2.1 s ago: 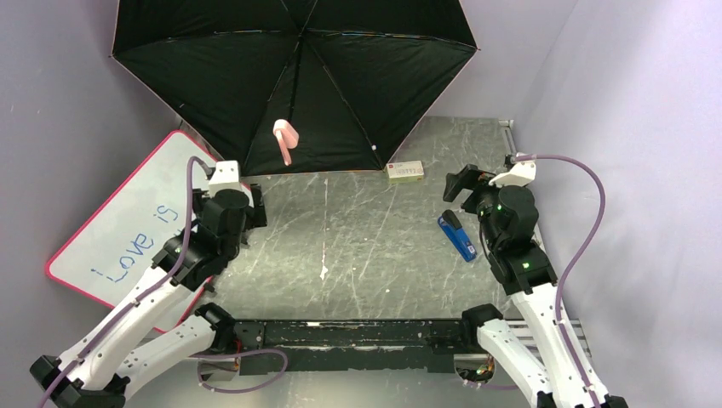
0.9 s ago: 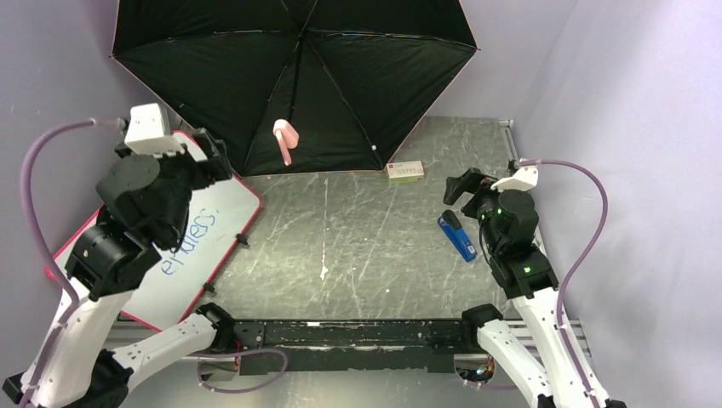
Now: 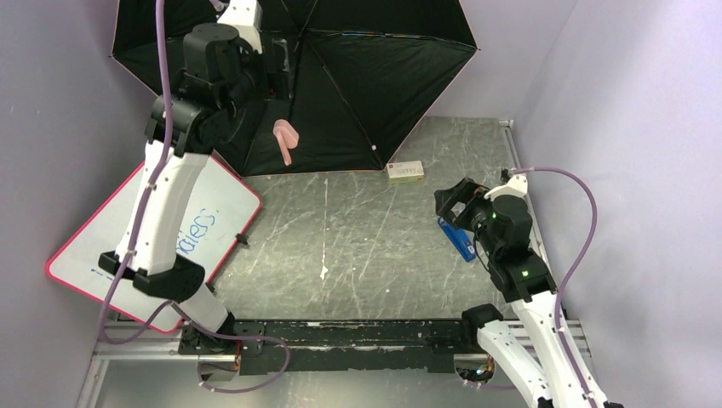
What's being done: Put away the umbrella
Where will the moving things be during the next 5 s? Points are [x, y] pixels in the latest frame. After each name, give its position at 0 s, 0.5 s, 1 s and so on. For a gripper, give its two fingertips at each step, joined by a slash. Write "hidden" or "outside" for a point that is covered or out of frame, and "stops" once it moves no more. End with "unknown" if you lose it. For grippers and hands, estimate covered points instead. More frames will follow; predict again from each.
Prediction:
pink umbrella with black lining: [296, 65] [296, 65] [296, 65] [311, 65] [344, 61] [382, 63] [413, 71] [413, 79] [404, 80] [401, 75] [399, 70]
robot's left gripper: [247, 71]/[289, 74] [272, 78]/[304, 77] [281, 83]/[309, 82] [297, 104]/[311, 104] [299, 108]/[300, 108] [310, 133]/[311, 134] [331, 147]/[332, 147] [336, 150]/[337, 151] [331, 158]/[332, 159] [332, 164]/[333, 165] [331, 154]/[341, 167]
robot's right gripper: [437, 192]/[466, 203] [434, 198]/[463, 208] [433, 200]/[461, 211] [434, 201]/[462, 212] [434, 201]/[463, 212] [423, 184]/[446, 191] [405, 172]/[418, 178] [356, 136]/[371, 142] [339, 90]/[356, 103] [344, 88]/[349, 91] [356, 92]/[357, 92]

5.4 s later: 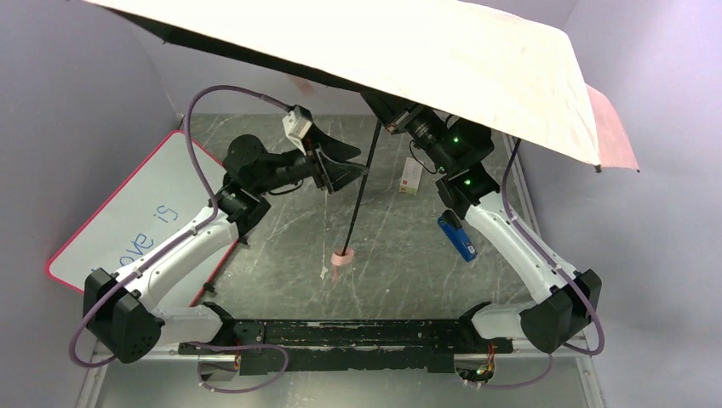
pink umbrella with black lining: [397, 65] [388, 95] [384, 113] [377, 120] [373, 124] [390, 123] [406, 122] [406, 94] [395, 84] [390, 81] [390, 80]
robot's left gripper: [360, 152]/[368, 169] [380, 147]/[384, 165] [388, 149]/[389, 161] [383, 154]/[385, 160] [380, 153]/[382, 158] [377, 158]/[378, 161] [368, 152]/[369, 154] [356, 147]/[357, 148] stops
robot's right gripper: [365, 91]/[365, 91] [363, 99]/[363, 99] [359, 101]/[359, 101] [349, 102]/[349, 101] [347, 103]/[348, 103] [347, 106]/[348, 104] [360, 120]/[367, 116] [367, 129]/[376, 127] [380, 97]/[388, 103] [378, 72]/[384, 80] [374, 62]/[380, 71]

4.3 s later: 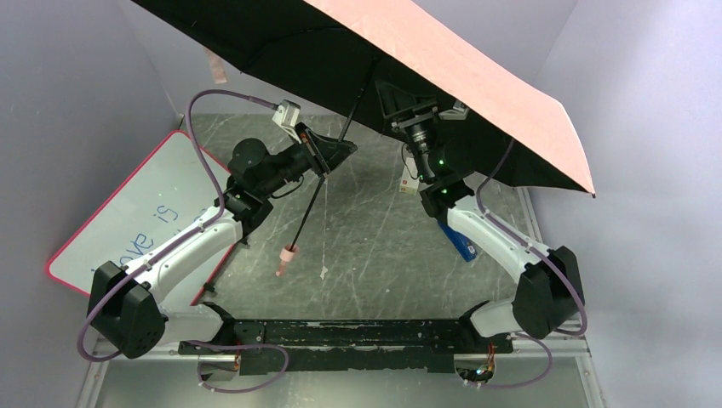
pink umbrella with black lining: [390, 81] [390, 81] [389, 78] [385, 73] [380, 69] [379, 68] [386, 80] [387, 83] [384, 81] [381, 78] [378, 76]
robot's left gripper: [354, 145]/[356, 146] [354, 145]/[356, 146] [354, 144]/[356, 145] [354, 143]/[356, 144] [353, 140]/[354, 141] [353, 141]/[354, 141] [356, 149]/[357, 150] [357, 159]/[359, 160] [357, 154]/[359, 155] [357, 151]/[358, 152] [356, 147]/[358, 149]
robot's right gripper: [380, 79]/[387, 88] [374, 66]/[380, 75] [375, 53]/[380, 62] [375, 44]/[379, 53] [370, 42]/[373, 51] [370, 46]/[370, 48] [375, 62]/[376, 64] [380, 74]/[381, 76] [380, 67]/[382, 71] [375, 63]/[379, 69] [373, 52]/[377, 59]

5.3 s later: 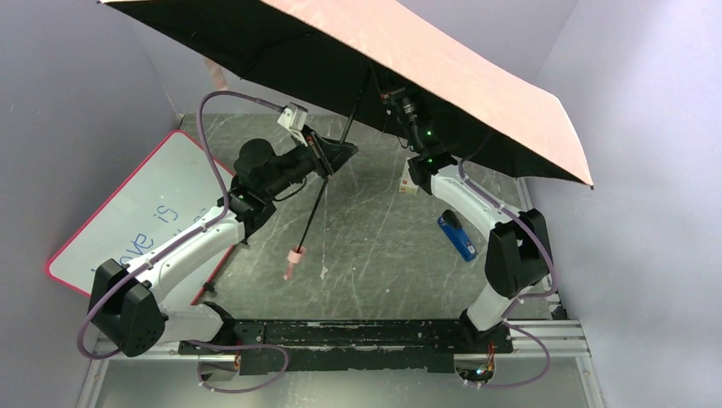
pink umbrella with black lining: [376, 74] [369, 91] [358, 102] [357, 105] [357, 116] [368, 108] [394, 76] [405, 62] [413, 55] [390, 127] [393, 127]
robot's left gripper: [356, 147]/[358, 148] [358, 163]/[360, 164] [357, 158]/[358, 159] [358, 168]/[360, 169] [353, 173]/[355, 174] [356, 154]/[361, 157] [362, 148]/[371, 158] [368, 150]/[377, 161] [372, 157]/[373, 158] [371, 165]/[371, 165] [369, 163]/[373, 167]
robot's right gripper: [372, 55]/[372, 56] [373, 80]/[374, 81] [357, 89]/[358, 90] [359, 107]/[360, 108] [341, 153]/[343, 153] [348, 123]/[350, 124] [377, 88]/[379, 90] [384, 68]/[386, 69] [388, 60]/[390, 62] [361, 139]/[364, 139] [361, 141]/[364, 142]

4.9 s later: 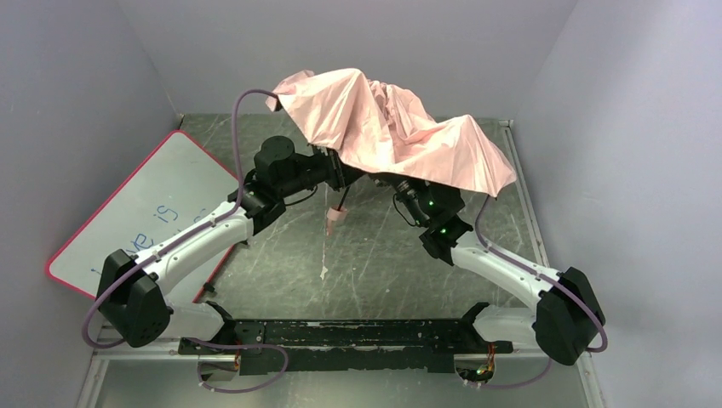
pink umbrella with black lining: [389, 133] [422, 84] [411, 90] [413, 89] [411, 101] [401, 133] [388, 130] [360, 158] [351, 166] [353, 177] [355, 188]
robot's left gripper: [369, 166]/[371, 168] [370, 153]/[378, 161] [372, 155]/[377, 160] [375, 158]/[376, 159] [375, 162]/[376, 163] [373, 171]/[373, 171] [363, 162]/[364, 162] [330, 199]/[331, 200] [309, 209]/[310, 210] [313, 238]/[314, 238] [327, 230]/[328, 230]
robot's right gripper: [359, 145]/[362, 146] [381, 100]/[384, 101] [374, 106]/[376, 106] [378, 100]/[380, 100] [377, 122]/[380, 122] [366, 159]/[368, 159] [354, 148]/[356, 149] [324, 186]/[327, 187] [304, 198]/[306, 199] [314, 226]/[316, 228] [329, 219]/[333, 222]

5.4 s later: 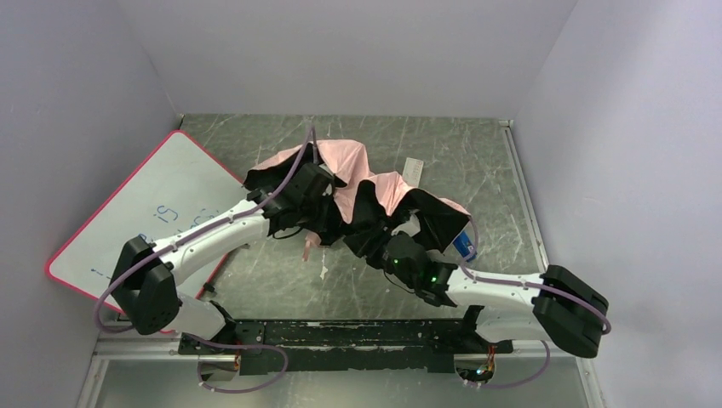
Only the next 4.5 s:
pink umbrella with black lining: [357, 197] [360, 215] [365, 228] [368, 230] [368, 230] [368, 230] [368, 230] [368, 234] [361, 238] [364, 244]
robot's left gripper: [324, 222]/[325, 222] [315, 220]/[335, 226] [307, 220]/[323, 225] [302, 185]/[329, 196] [287, 144]/[306, 147] [286, 157]/[298, 159] [287, 173]/[296, 176] [302, 197]/[310, 201] [326, 214]/[332, 218] [354, 240]/[358, 243]
robot's right gripper: [346, 238]/[356, 244] [366, 244]/[381, 251] [383, 252]/[400, 259] [387, 210]/[414, 215] [437, 175]/[460, 183] [448, 222]/[460, 227] [442, 239]/[452, 244] [430, 251]/[439, 256] [394, 250]/[402, 255] [380, 241]/[387, 248]

